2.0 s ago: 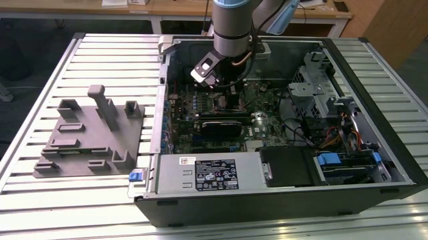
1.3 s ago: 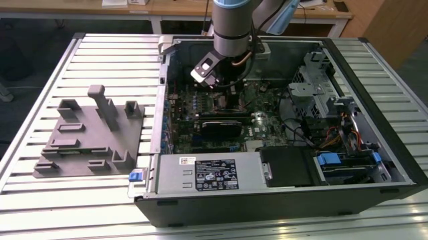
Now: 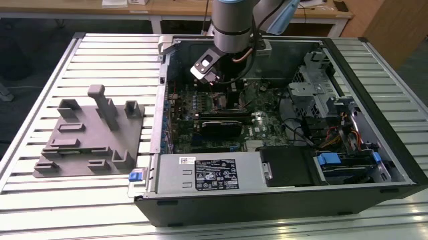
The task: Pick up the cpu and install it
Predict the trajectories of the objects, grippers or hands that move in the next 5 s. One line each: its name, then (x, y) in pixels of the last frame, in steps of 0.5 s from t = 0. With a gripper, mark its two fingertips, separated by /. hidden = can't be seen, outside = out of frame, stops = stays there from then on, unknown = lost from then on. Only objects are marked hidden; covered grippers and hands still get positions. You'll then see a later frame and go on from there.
gripper: (229, 110)/(226, 97) (229, 109)/(226, 96) (228, 105)/(227, 99) (228, 103)/(227, 101) (228, 102)/(227, 102) (228, 102)/(228, 102) stops

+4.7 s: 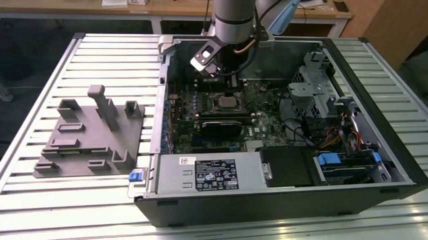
gripper: (228, 99)/(228, 99) (228, 98)/(228, 98) (228, 97)/(228, 97) (228, 95)/(228, 95) (229, 94)/(228, 94) (229, 94)/(229, 94) (229, 91)/(229, 91) (230, 89)/(230, 89) stops

